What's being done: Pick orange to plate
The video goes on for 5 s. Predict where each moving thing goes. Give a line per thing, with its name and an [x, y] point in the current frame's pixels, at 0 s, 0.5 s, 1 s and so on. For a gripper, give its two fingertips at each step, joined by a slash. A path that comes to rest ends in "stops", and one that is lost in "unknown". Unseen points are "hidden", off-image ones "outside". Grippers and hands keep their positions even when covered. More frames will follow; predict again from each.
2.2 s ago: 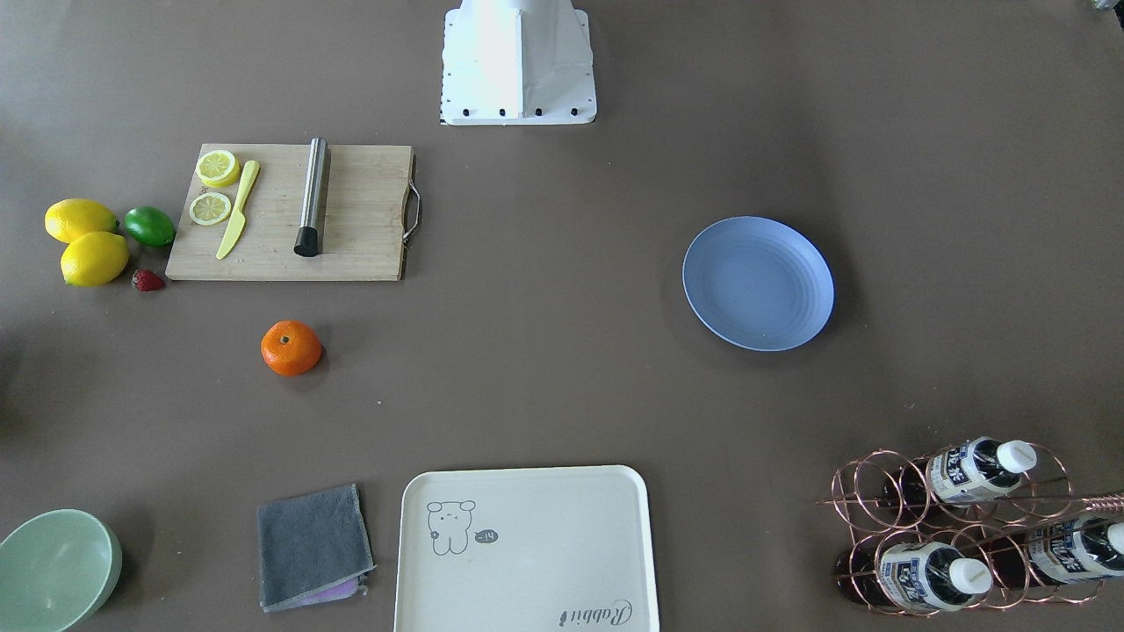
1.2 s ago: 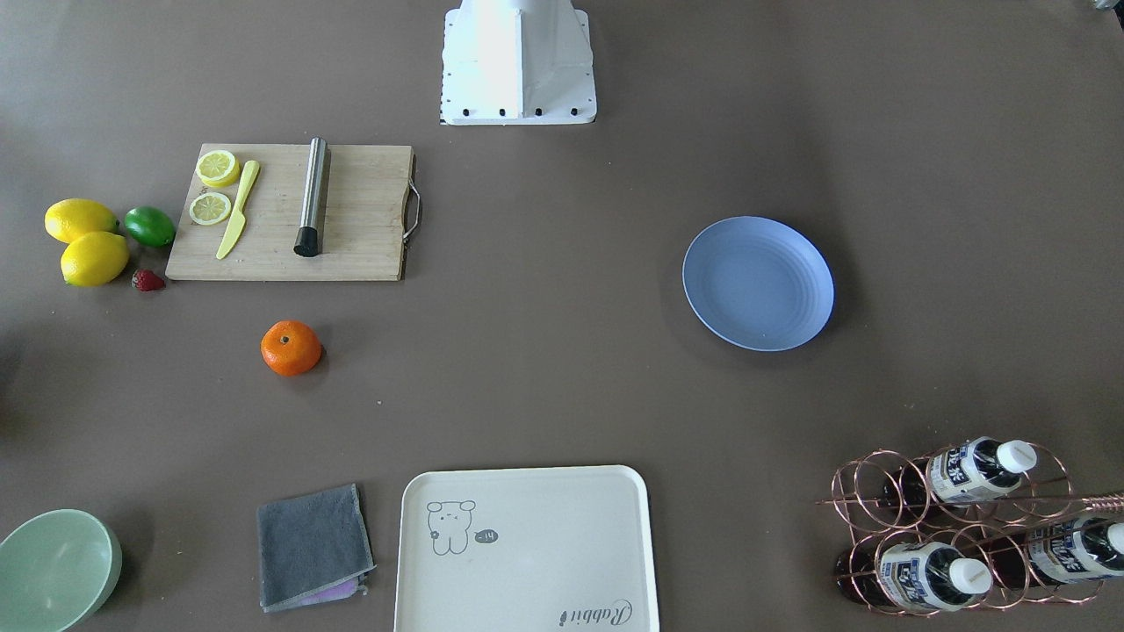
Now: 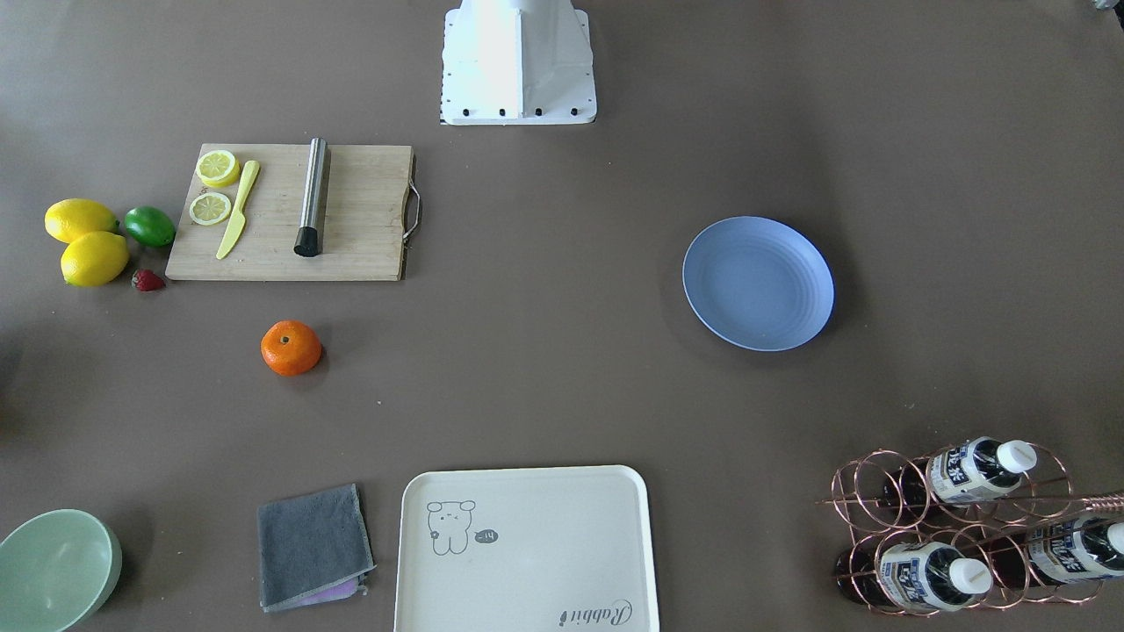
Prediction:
robot's left gripper: outside outside outside outside outside outside outside outside outside outside outside/[1103, 249]

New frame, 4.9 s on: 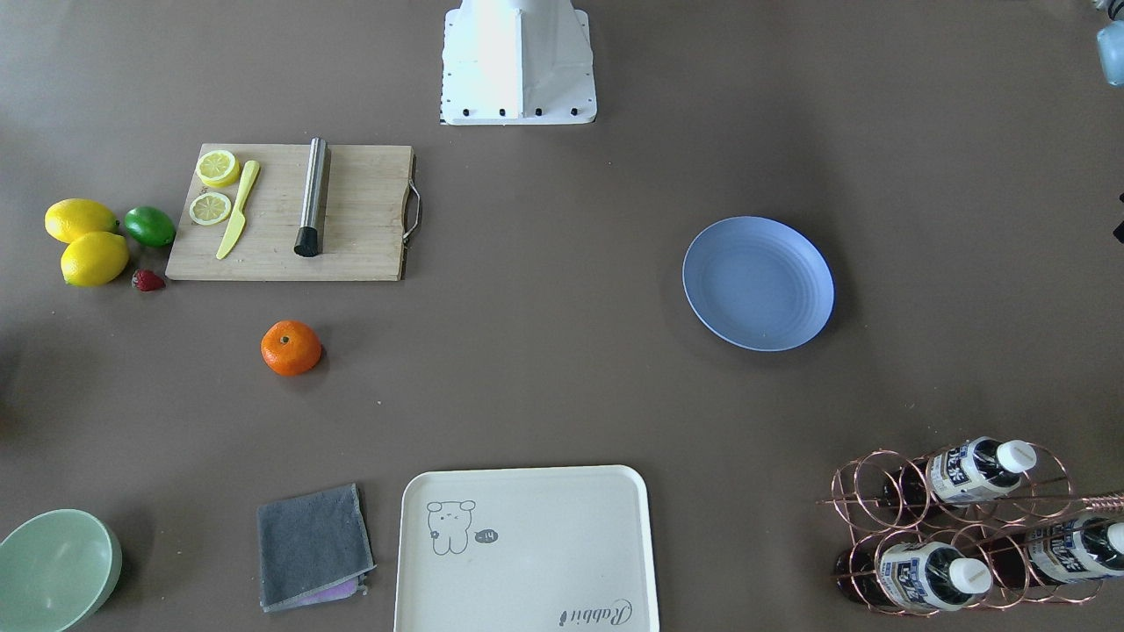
blue plate: [757, 283] [757, 283] [757, 283] [757, 283] [757, 283] [757, 283] [714, 288] [663, 295] [613, 301] [572, 311] [531, 320]
robot's left gripper: outside [1063, 273]/[1008, 267] [957, 295]/[906, 293] [876, 297]/[827, 296] [850, 297]/[801, 292] [827, 299]/[801, 296] [813, 295]/[811, 294] [792, 281]/[789, 281] [671, 288]/[668, 288] [598, 283]/[595, 284] [593, 298]/[589, 298]
robot's right gripper: outside outside outside outside outside outside outside [26, 322]/outside [100, 330]/[30, 333] [172, 337]/[103, 338] [228, 336]/[162, 335]

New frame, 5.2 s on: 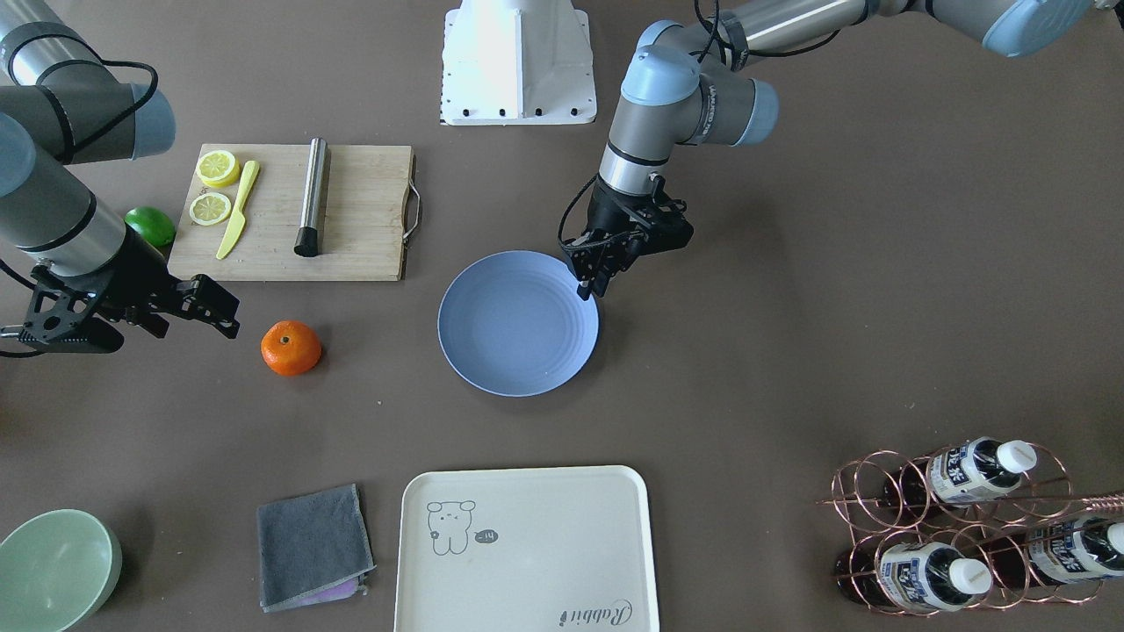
orange: [292, 348] [292, 348] [294, 348] [297, 349] [318, 345] [404, 323] [489, 302] [508, 310] [526, 316] stops
robot's left gripper: [601, 295]/[582, 299] [646, 272]/[594, 274] [669, 282]/[614, 282] [675, 287]/[619, 287] [685, 293]/[627, 292] [766, 315]/[701, 304] [864, 328]/[795, 320] [887, 330]/[818, 325] [902, 326]/[834, 321] [948, 312]/[881, 310] [1113, 275]/[1039, 270]
robot's right gripper: [244, 335]/[178, 334] [296, 331]/[231, 331] [312, 337]/[248, 336] [327, 353]/[263, 351] [334, 356]/[283, 355] [442, 325]/[391, 328] [531, 312]/[480, 316] [539, 327]/[490, 331] [566, 315]/[504, 321] [552, 282]/[482, 285] [321, 285]/[235, 295]

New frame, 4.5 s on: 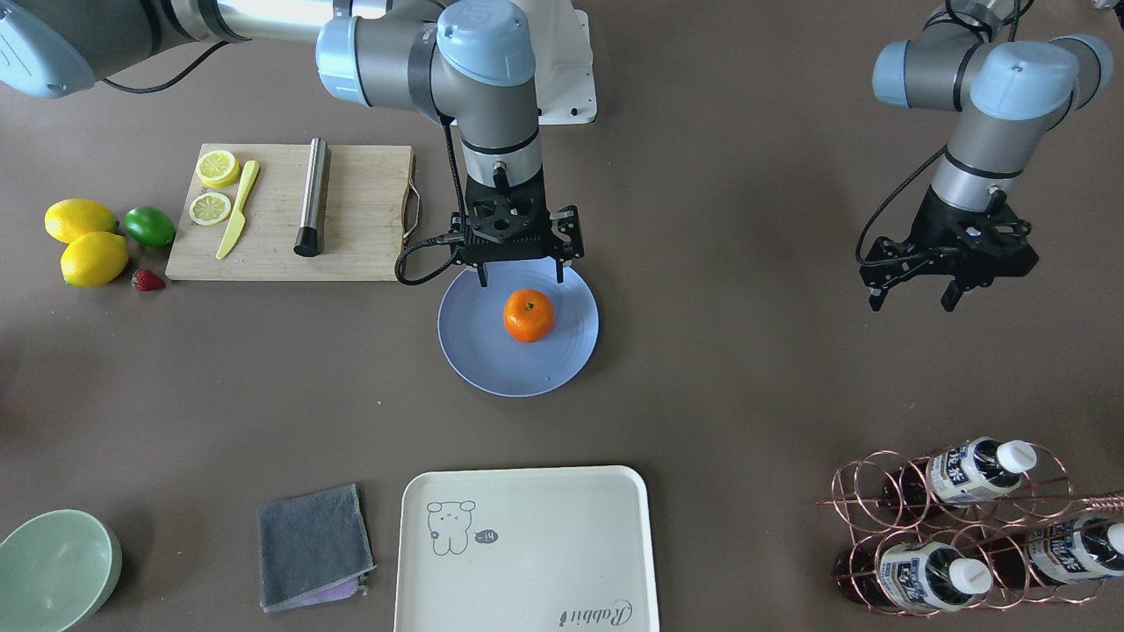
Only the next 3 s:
robot's left gripper: [944, 313]/[877, 311] [1105, 277]/[1031, 273] outside outside outside stops
robot's right gripper: [556, 283]/[486, 287] [336, 283]/[251, 292] outside outside outside outside outside

